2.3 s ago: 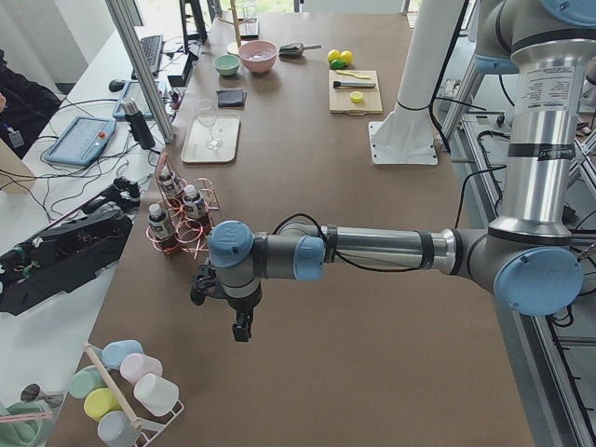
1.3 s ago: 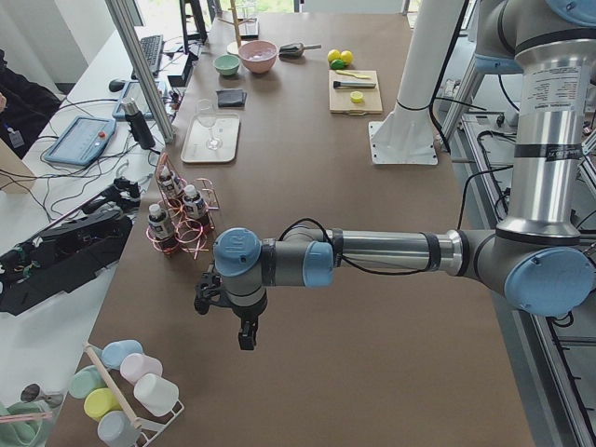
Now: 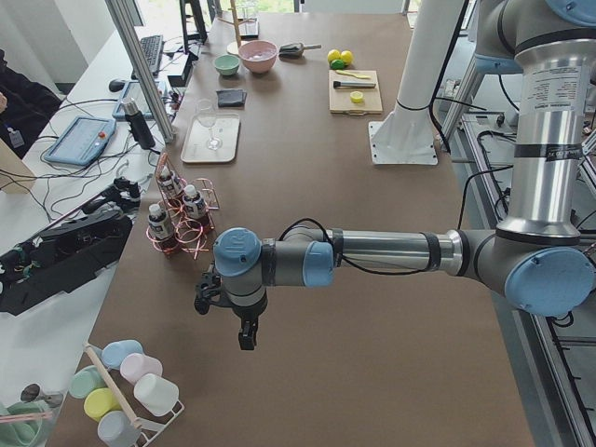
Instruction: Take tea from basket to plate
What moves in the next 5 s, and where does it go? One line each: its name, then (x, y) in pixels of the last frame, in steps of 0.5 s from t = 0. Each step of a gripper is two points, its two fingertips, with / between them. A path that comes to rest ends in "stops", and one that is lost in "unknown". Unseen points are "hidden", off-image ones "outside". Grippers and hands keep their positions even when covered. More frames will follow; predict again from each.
robot's left gripper: (252, 344)/(258, 309) (251, 343)/(257, 308) (251, 344)/(257, 309) (251, 344)/(257, 309) (249, 341)/(255, 307) (247, 339)/(254, 305) (246, 337)/(254, 303) (221, 320)/(239, 290) (173, 264)/(205, 244) (147, 193)/(184, 189) (141, 155)/(174, 158)

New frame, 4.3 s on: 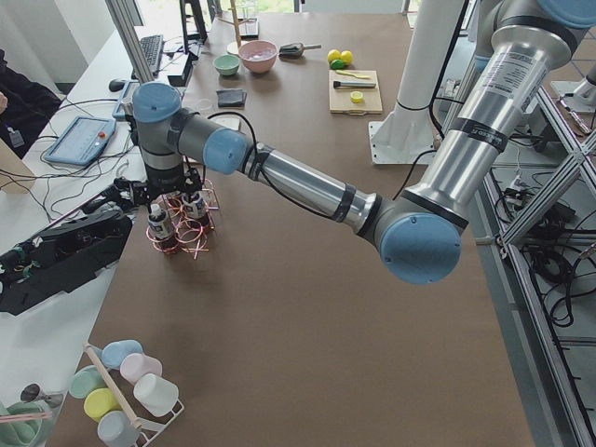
copper wire basket: (183, 212) (183, 212) (183, 212) (183, 212) (183, 212) (187, 206) (195, 192) (210, 184) (239, 188) (266, 178) (291, 154)
tea bottle with white cap: (171, 187) (171, 187) (171, 187) (171, 187) (171, 187) (174, 181) (181, 167) (193, 160) (216, 166) (242, 159) (270, 136)
tea bottle with white cap: (163, 228) (163, 228) (163, 228) (163, 228) (163, 228) (166, 222) (173, 208) (189, 201) (223, 207) (254, 197) (279, 171)
tea bottle with white cap: (197, 208) (197, 208) (197, 208) (197, 208) (197, 208) (200, 202) (207, 188) (221, 180) (248, 182) (274, 172) (299, 148)
robot's left gripper: (156, 226)/(191, 214) (143, 166)/(178, 169) (144, 153)/(176, 157) (145, 159)/(176, 163) (147, 166)/(175, 169) (157, 168)/(165, 169) (158, 149)/(166, 150) (190, 126)/(198, 127) (227, 134)/(236, 134) (256, 139)/(263, 137) (275, 110)/(281, 109)
robot's right gripper: (303, 6)/outside (304, 6)/outside (304, 6)/outside (304, 6)/outside (304, 6)/outside (304, 6)/outside (304, 6)/outside (304, 6)/outside (304, 6)/outside (298, 8)/(298, 0) (291, 13)/(292, 5)

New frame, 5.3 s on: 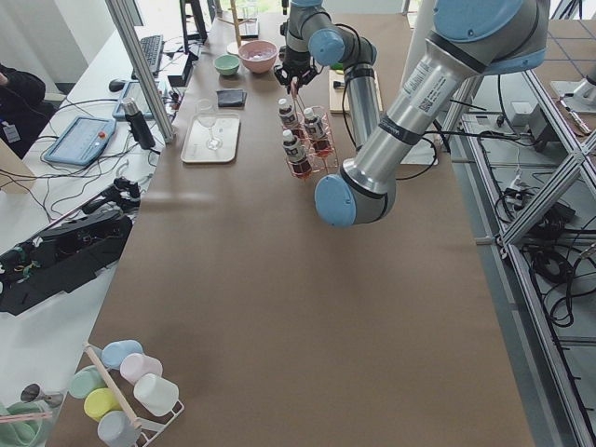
copper wire basket: (308, 137) (308, 131) (305, 128) (301, 125) stops
tea bottle with white cap: (290, 120) (293, 114) (291, 111) (288, 107) (286, 104) (286, 105) (286, 106) (286, 106) (287, 106) (284, 104) (268, 96)
tea bottle with white cap: (295, 154) (294, 147) (293, 142) (291, 138) stops
tea bottle with white cap: (316, 132) (317, 128) (314, 125) (310, 123) stops
robot's left gripper: (286, 97)/(293, 97) (298, 85)/(305, 85) (301, 78)/(307, 78) (300, 81)/(306, 81) (298, 85)/(304, 85) stops
robot's right gripper: (286, 16)/(287, 8) (277, 27)/(281, 21) (275, 42)/(283, 36) (280, 60)/(289, 54) (286, 73)/(295, 65) (284, 82)/(295, 74) (280, 87)/(290, 78) (282, 91)/(291, 83) (285, 92)/(289, 89) (285, 91)/(289, 87) (276, 72)/(281, 69)

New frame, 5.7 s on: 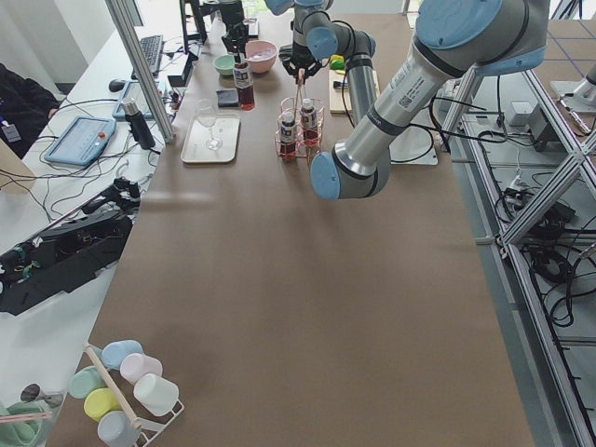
copper wire basket: (300, 123) (295, 122) (291, 121) (278, 135) (257, 170) (233, 218) (212, 246) (193, 247) (175, 248) (168, 252) (165, 255)
tea bottle with white cap: (244, 85) (234, 91) (225, 97) (219, 102) hidden hidden hidden hidden (217, 105) stops
tea bottle with white cap: (288, 136) (284, 136) (280, 137) (266, 153) (243, 192) (218, 240) (194, 270) (175, 272) (155, 273) (147, 276) (144, 278)
tea bottle with white cap: (309, 122) (305, 122) (301, 121) (288, 133) (268, 167) (246, 213) (225, 242) (206, 243) (187, 244) (179, 246) (175, 249)
robot's left gripper: (297, 84)/(303, 85) (292, 82)/(298, 82) (285, 79)/(292, 80) (270, 83)/(277, 84) (237, 128)/(245, 129) (213, 179)/(222, 180) (195, 200)/(205, 201) (163, 211)/(173, 212) (139, 211)/(149, 212) (126, 210)/(135, 212) (126, 214)/(135, 216)
robot's right gripper: (239, 64)/(244, 60) (227, 72)/(231, 68) (218, 81)/(222, 77) (213, 86)/(217, 82) (213, 90)/(215, 86) (212, 92)/(216, 85) (218, 75)/(225, 65) (255, 48)/(258, 38) (284, 26)/(283, 17) (300, 12)/(298, 3) (300, 9)/(298, 1)

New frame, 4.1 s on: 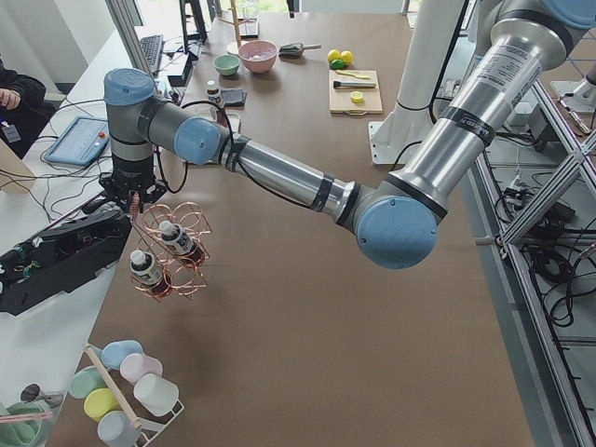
copper wire basket: (170, 249) (167, 253) (164, 257) (166, 244) (167, 236) stops
tea bottle with white cap: (150, 274) (146, 276) (143, 279) (145, 267) (143, 257) stops
tea bottle with white cap: (182, 244) (178, 247) (174, 250) (176, 240) (177, 232) (177, 231) (177, 231) (177, 231) hidden hidden hidden
robot's left gripper: (134, 211)/(143, 212) (125, 212)/(134, 213) (126, 212)/(136, 214) (134, 209)/(143, 210) (132, 207)/(145, 208) (119, 201)/(155, 205) (117, 195)/(153, 197) (106, 218)/(135, 203) (120, 281)/(137, 254) (180, 306)/(185, 270) (216, 317)/(216, 280)
robot's right gripper: (290, 22)/(288, 12) (301, 10)/(299, 2) stops

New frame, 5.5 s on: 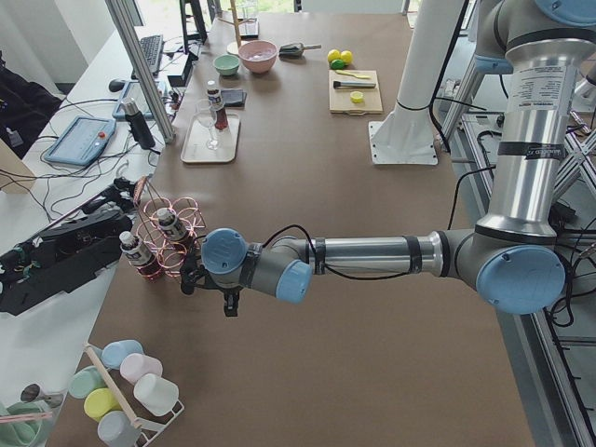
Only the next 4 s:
robot's left gripper: (232, 308)/(234, 275) (240, 312)/(242, 279) (257, 342)/(260, 306) (273, 365)/(277, 328) (269, 361)/(274, 324) (266, 346)/(270, 310) stops

